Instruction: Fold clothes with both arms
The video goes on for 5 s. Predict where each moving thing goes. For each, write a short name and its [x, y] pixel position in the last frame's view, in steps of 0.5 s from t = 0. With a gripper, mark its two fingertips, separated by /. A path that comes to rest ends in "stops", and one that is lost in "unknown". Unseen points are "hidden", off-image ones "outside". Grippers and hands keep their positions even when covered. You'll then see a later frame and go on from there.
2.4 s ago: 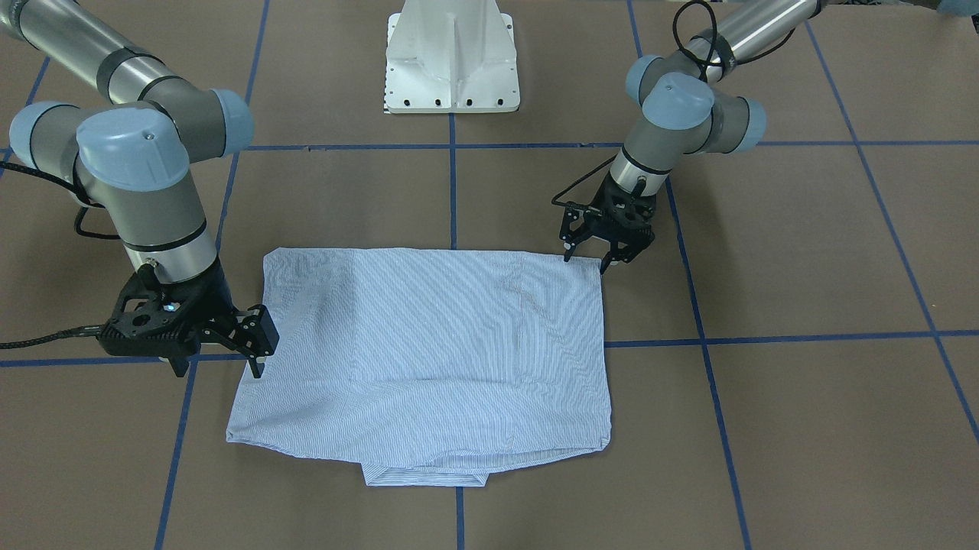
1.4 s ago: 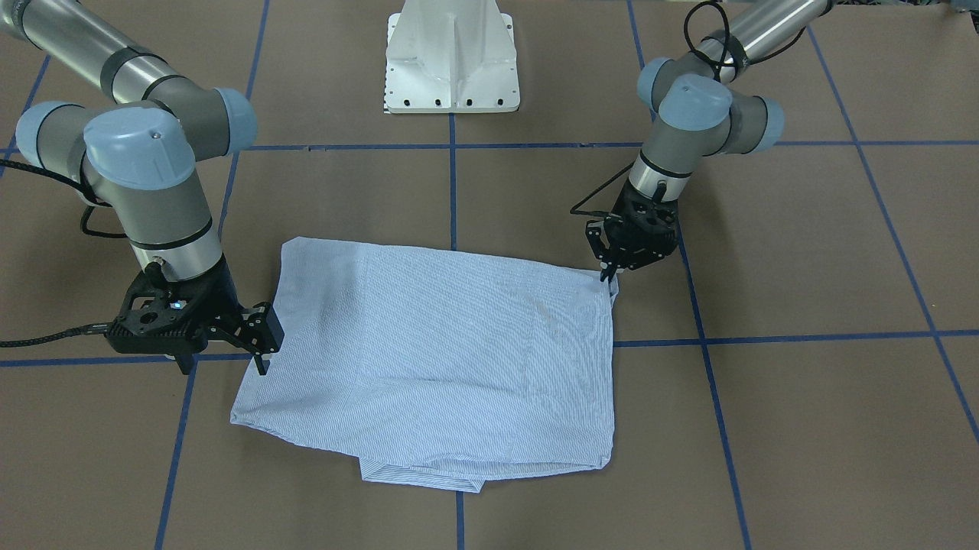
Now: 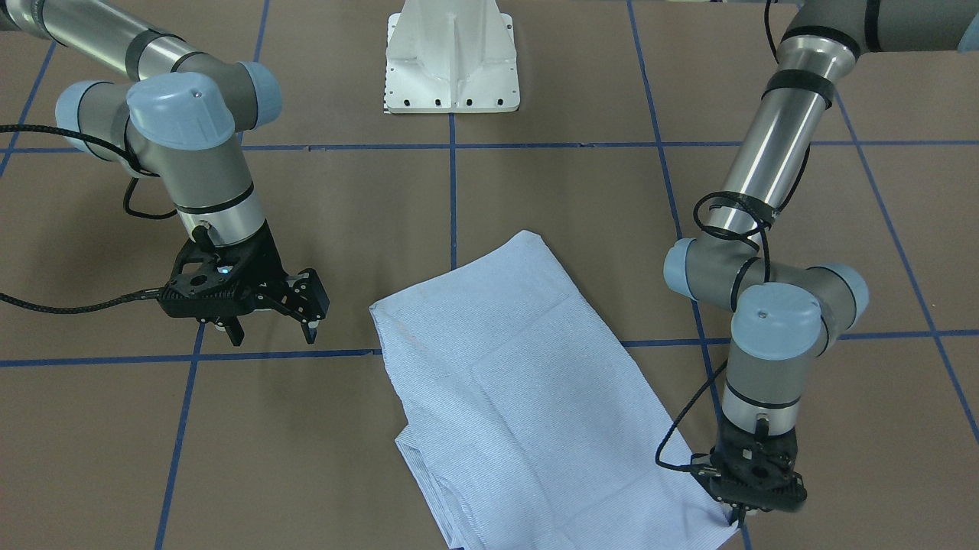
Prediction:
robot's left gripper: [735, 520]/[734, 519] [763, 526]/[753, 523] [796, 492]/[735, 472] [803, 484]/[732, 462] [802, 483]/[730, 460] [802, 480]/[731, 458] [802, 480]/[731, 458] [801, 479]/[730, 457] [799, 475]/[729, 452] [799, 474]/[729, 451] [797, 461]/[727, 438]
robot's right gripper: [312, 340]/[245, 343] [355, 323]/[293, 322] [404, 326]/[351, 312] [420, 332]/[371, 315] [423, 332]/[376, 314] [431, 329]/[384, 312] [434, 332]/[388, 315] [436, 337]/[393, 321] [436, 339]/[396, 323] [433, 336]/[416, 330] [431, 331]/[428, 331]

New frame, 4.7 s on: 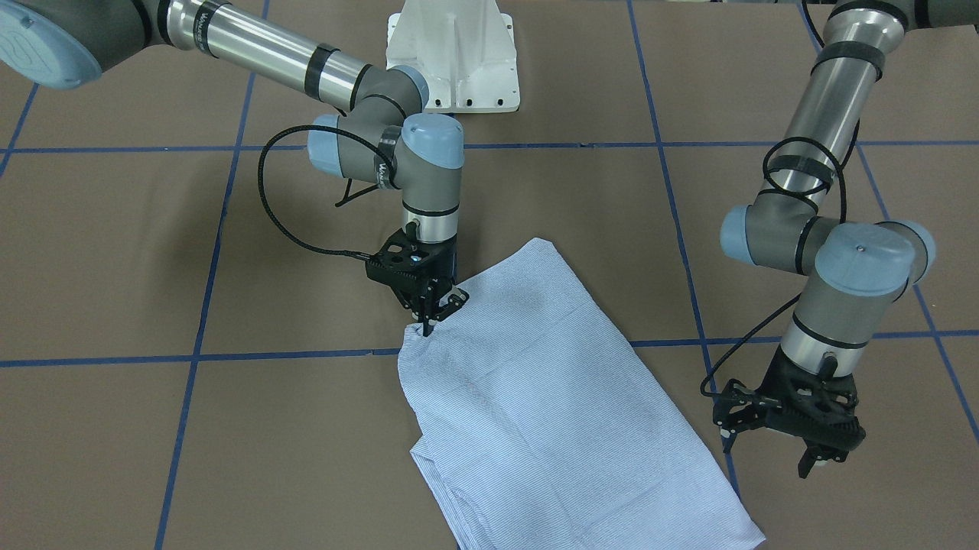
light blue striped shirt: [554, 425] [551, 418] [547, 412] [540, 401] [532, 391] [531, 390] [531, 390] [518, 368] [483, 310] [448, 252] [444, 249]
robot's left gripper: [799, 472]/[729, 449] [787, 442]/[719, 419] [707, 332]/[653, 312] [616, 229]/[576, 218] [573, 214]/[546, 211] [562, 219]/[540, 218] [559, 218]/[536, 217] [540, 215]/[534, 215] [518, 183]/[517, 183] [506, 107]/[506, 107] [506, 72]/[506, 72]
robot's right gripper: [427, 334]/[425, 333] [435, 325]/[432, 324] [428, 281]/[426, 281] [430, 258]/[428, 258] [429, 258]/[427, 258] [430, 258]/[427, 258] [430, 258]/[428, 258] [427, 257]/[425, 257] [398, 202]/[396, 202] [382, 114]/[380, 114] [373, 90]/[370, 90]

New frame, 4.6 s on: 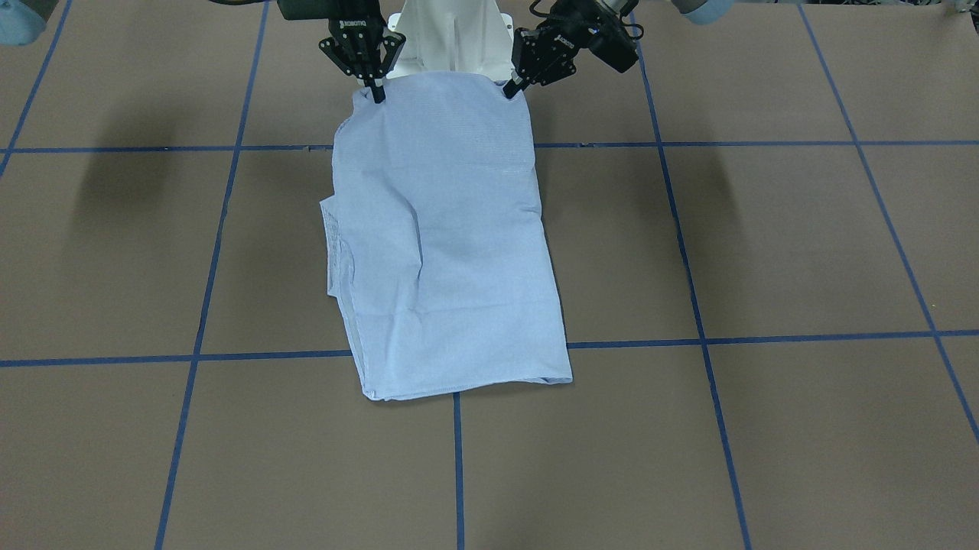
light blue striped shirt: [444, 244] [444, 250] [444, 255] [444, 266] [445, 281] [447, 296] [446, 300] stops
robot's left gripper: [507, 99]/[507, 99] [505, 76]/[505, 76] [505, 133]/[505, 133] [524, 220]/[524, 220] [536, 304]/[535, 304] [536, 345]/[535, 345] [548, 356]/[535, 356] [602, 339]/[550, 329] [703, 262]/[640, 246] [911, 208]/[835, 188] outside
robot's right gripper: [380, 105]/[378, 105] [373, 97]/[371, 97] [383, 154]/[381, 153] [390, 227]/[388, 227] [403, 298]/[400, 297] [394, 327]/[392, 327] [388, 342]/[384, 341] [401, 343]/[345, 336] [260, 314]/[185, 314] outside outside

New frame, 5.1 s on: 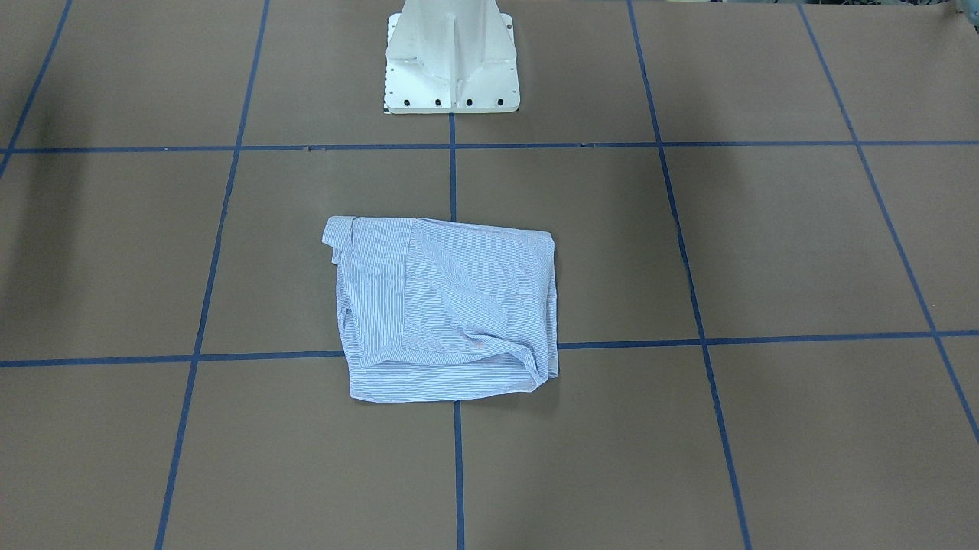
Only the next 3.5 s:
robot's left gripper: outside outside outside/[977, 152] outside outside stops

